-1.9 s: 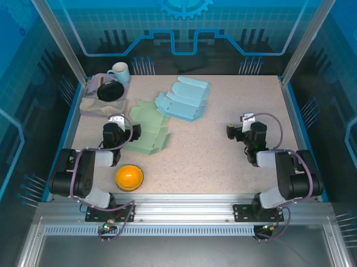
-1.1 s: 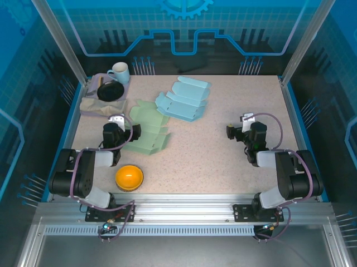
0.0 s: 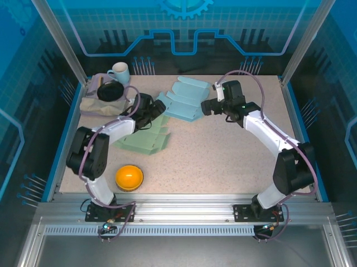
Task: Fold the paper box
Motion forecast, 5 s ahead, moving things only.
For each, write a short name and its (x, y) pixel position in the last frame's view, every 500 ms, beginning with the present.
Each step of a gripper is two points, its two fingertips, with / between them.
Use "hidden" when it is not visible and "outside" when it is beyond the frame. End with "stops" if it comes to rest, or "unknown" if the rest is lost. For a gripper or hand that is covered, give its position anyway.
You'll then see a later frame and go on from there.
light blue paper box: (184, 100) (184, 100) (189, 92) (184, 102) (180, 113) (179, 122) (181, 123) (198, 127) (204, 116) (198, 120) (199, 124)
robot's left gripper: (148, 117)/(161, 107) (159, 111)/(165, 106) (168, 94)/(168, 94) (167, 70)/(167, 70) (166, 95)/(166, 95) (168, 104)/(168, 104) (169, 108)/(169, 108) (161, 109)/(170, 117) (160, 122)/(172, 127) (162, 119)/(173, 120) (171, 119)/(171, 119)
robot's right gripper: (205, 105)/(224, 100) (205, 110)/(223, 104) (209, 108)/(228, 103) (219, 99)/(238, 87) (198, 116)/(206, 96) (188, 122)/(192, 104) (189, 113)/(190, 109) (212, 104)/(212, 104) (227, 104)/(227, 104) (225, 106)/(225, 106) (224, 110)/(224, 110)

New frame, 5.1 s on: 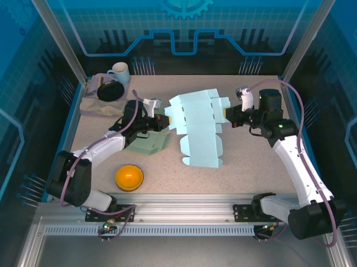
light blue paper box: (199, 125) (200, 140) (202, 151) (201, 152) (201, 152) (201, 152) (201, 151) (197, 148) stops
robot's left gripper: (171, 120)/(171, 120) (172, 131)/(172, 131) (171, 141)/(173, 140) (167, 120)/(176, 119) (175, 123)/(183, 123) (169, 135)/(176, 136) (178, 128)/(178, 128) (176, 124)/(176, 124) (176, 124)/(176, 124) (174, 123)/(174, 123) (169, 120)/(175, 122)
robot's right gripper: (225, 111)/(225, 111) (229, 121)/(229, 121) (227, 131)/(238, 131) (218, 120)/(230, 118) (205, 141)/(214, 139) (201, 125)/(209, 121) (208, 122)/(213, 113) (211, 128)/(214, 122) (212, 132)/(213, 129) (211, 129)/(212, 126) (212, 130)/(212, 130)

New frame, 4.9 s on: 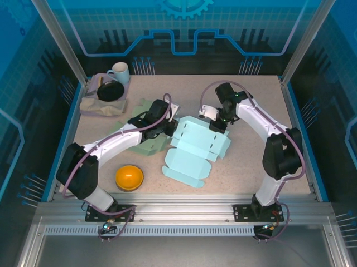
robot's left gripper: (172, 123)/(175, 124) (175, 104)/(183, 104) (178, 114)/(187, 107) (188, 120)/(194, 111) (190, 120)/(195, 112) (177, 129)/(183, 126) (178, 136)/(188, 139) (172, 135)/(184, 139) (172, 137)/(184, 139) (183, 138)/(193, 138) (161, 129)/(172, 130)

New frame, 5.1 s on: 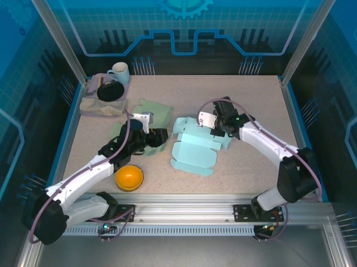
light blue paper box: (199, 145) (203, 150) (206, 153) (206, 153) (205, 153) (204, 151) stops
robot's left gripper: (156, 130)/(167, 131) (157, 139)/(166, 140) (167, 144)/(174, 146) (172, 143)/(178, 146) (176, 140)/(183, 143) (181, 141)/(185, 144) (181, 143)/(185, 145) (179, 139)/(183, 141) (169, 139)/(173, 140) (179, 138)/(183, 140) (182, 137)/(188, 141)

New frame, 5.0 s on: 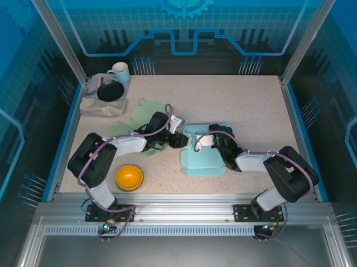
light blue paper box: (203, 149) (203, 149) (203, 147) (202, 146) (198, 144) (197, 142) (195, 139) (193, 137) stops
robot's left gripper: (182, 137)/(188, 141) (185, 136)/(192, 140) (182, 133)/(190, 137) (183, 132)/(187, 133) (180, 128)/(183, 129) (179, 128)/(181, 128) (173, 126)/(175, 126) (173, 128)/(178, 129) (175, 125)/(176, 125) stops
robot's right gripper: (211, 126)/(211, 126) (211, 126)/(211, 126) (212, 125)/(212, 125) (211, 124)/(211, 124) (210, 123)/(210, 123) (208, 123)/(208, 122) (213, 128)/(215, 119) (214, 116)/(222, 110) (209, 110)/(218, 108) (204, 115)/(214, 117) (203, 117)/(212, 121)

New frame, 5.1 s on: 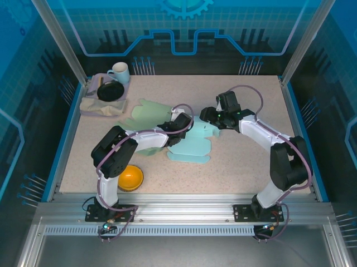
robot's right gripper: (202, 117)/(210, 120) (204, 118)/(213, 121) (209, 120)/(219, 123) (212, 121)/(222, 124) (215, 122)/(225, 125) (213, 123)/(223, 125) (214, 126)/(225, 128) (209, 130)/(219, 132) (217, 126)/(224, 129) (215, 122)/(221, 126) (215, 122)/(221, 126)

